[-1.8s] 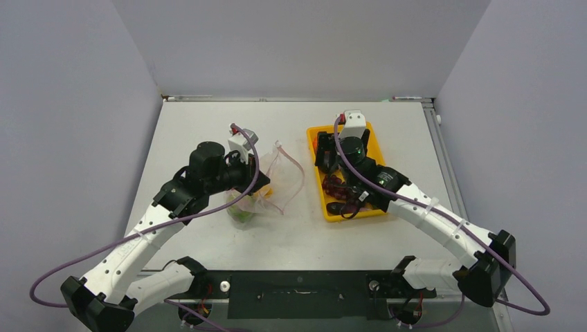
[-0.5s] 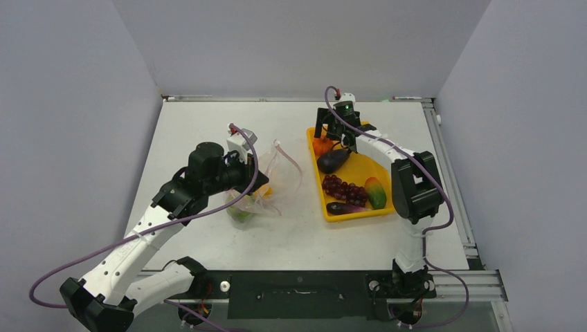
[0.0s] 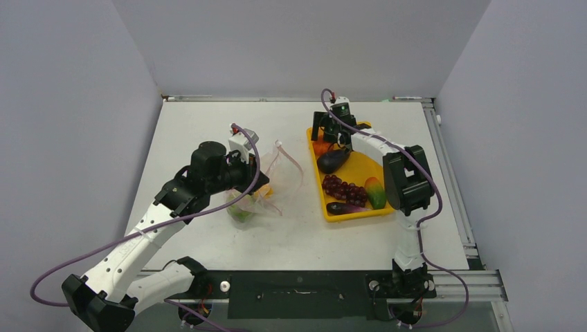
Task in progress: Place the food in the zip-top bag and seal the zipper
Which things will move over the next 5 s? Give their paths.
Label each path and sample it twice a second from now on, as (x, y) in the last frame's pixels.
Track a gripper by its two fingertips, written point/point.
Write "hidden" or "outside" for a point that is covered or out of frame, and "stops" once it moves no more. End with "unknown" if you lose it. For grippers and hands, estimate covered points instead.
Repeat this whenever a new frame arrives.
small orange pumpkin: (323, 146) (324, 146) (328, 145) (331, 133) (323, 131) (308, 143) (290, 173) (281, 183) (276, 189) (272, 192) (269, 195)
robot's right gripper: (312, 134)/(335, 135) (314, 140)/(336, 141) (321, 142)/(340, 143) (321, 127)/(342, 127) (312, 122)/(335, 120) (293, 139)/(314, 132) (270, 174)/(291, 161) (270, 182)/(290, 169) (266, 189)/(285, 174) stops

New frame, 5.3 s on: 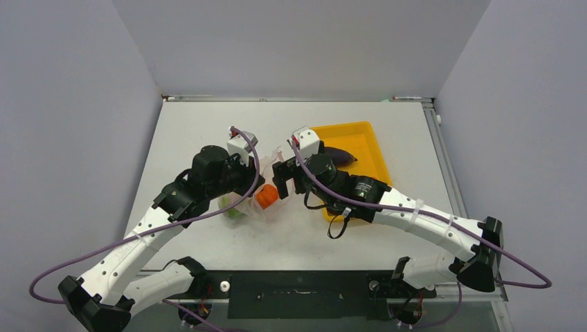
green and orange mango: hidden hidden hidden (375, 193) (375, 193) (375, 194) (375, 193) (366, 183) (341, 178) (304, 183) (288, 186)
robot's right gripper: (274, 178)/(300, 164) (312, 170)/(342, 163) (354, 176)/(380, 176) (363, 181)/(384, 183) (364, 183)/(384, 185) (367, 183)/(382, 185) (371, 183)/(381, 185) (362, 165)/(374, 167) (338, 161)/(349, 162) (298, 170)/(307, 168) (275, 170)/(284, 169)

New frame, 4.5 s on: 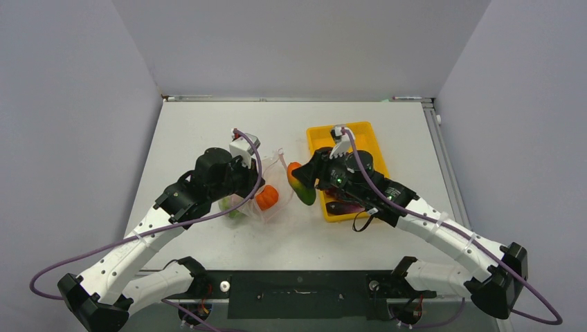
green and orange mango: (301, 183) (287, 187) (273, 190) (264, 190) (256, 189) hidden hidden hidden hidden hidden (247, 191)
robot's left gripper: (264, 181)/(264, 181) (263, 180)/(263, 180) (256, 177)/(256, 177) (257, 179)/(257, 179) (257, 179)/(257, 179) (257, 178)/(257, 178) (257, 177)/(257, 177) (257, 177)/(257, 177) (257, 177)/(257, 177) (257, 177)/(257, 177) (249, 176)/(249, 176)
robot's right gripper: (295, 171)/(304, 169) (274, 170)/(283, 169) (269, 176)/(277, 176) (260, 176)/(269, 178) (253, 172)/(266, 177) (251, 174)/(267, 177) (261, 174)/(279, 173) (280, 171)/(299, 170) (282, 183)/(297, 181) (287, 187)/(288, 186) (281, 168)/(281, 168)

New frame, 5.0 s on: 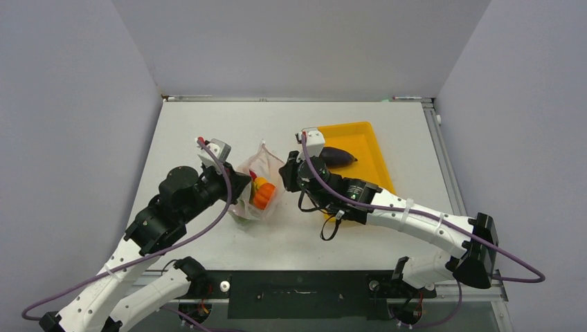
clear zip-top bag: (258, 185) (263, 190) (269, 201) (264, 186) stops
small orange pumpkin: (264, 195) (265, 204) (276, 212) (269, 200) (263, 194) stops
green and orange mango: (247, 191) (249, 194) (258, 203) (255, 187) (256, 179) stops
robot's left gripper: (250, 177)/(250, 177) (244, 171)/(244, 171) (255, 195)/(255, 195) (241, 168)/(241, 168) (241, 177)/(241, 177) stops
robot's right gripper: (281, 169)/(281, 169) (281, 158)/(281, 158) (295, 179)/(295, 179) (284, 155)/(285, 155) (282, 162)/(282, 162) (278, 164)/(287, 161) (300, 146)/(323, 143) (326, 147)/(355, 146) (334, 154)/(358, 153) (332, 154)/(355, 151) (326, 147)/(347, 143)

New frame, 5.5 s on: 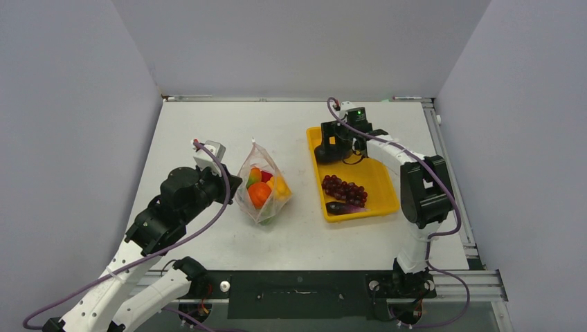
plump dark eggplant: (333, 153) (333, 157) (332, 161) (332, 163) (333, 154) (326, 142) (300, 141) (267, 147) (250, 160) (247, 168) (253, 174)
robot's right gripper: (322, 146)/(342, 142) (319, 163)/(340, 158) (322, 171)/(343, 166) (324, 168)/(340, 165) (328, 163)/(342, 160) (325, 146)/(339, 143) (297, 151)/(311, 145) (263, 161)/(274, 150) (242, 176)/(255, 165) (243, 181)/(257, 171) (251, 188)/(266, 179)

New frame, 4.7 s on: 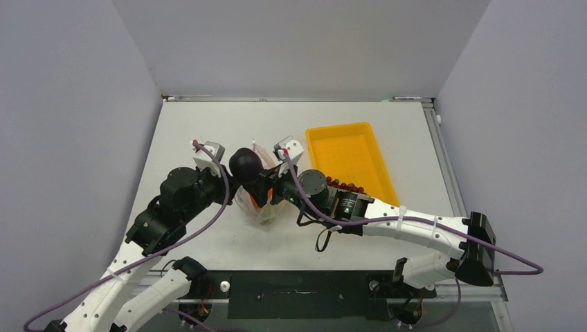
plump dark eggplant: (249, 170) (255, 176) (265, 181) (263, 198) (263, 201) stops
bunch of dark red grapes: (343, 192) (343, 192) (343, 192) (343, 192) hidden hidden (343, 192) (343, 192) (344, 192) (349, 191) (357, 183)
robot's right gripper: (246, 184)/(260, 174) (255, 191)/(270, 181) (256, 191)/(280, 177) (258, 189)/(284, 174) (277, 172)/(306, 159) (315, 162)/(346, 157) (335, 182)/(363, 177) (335, 189)/(361, 185) (331, 190)/(356, 186) (342, 179)/(346, 178) (351, 170)/(352, 170)

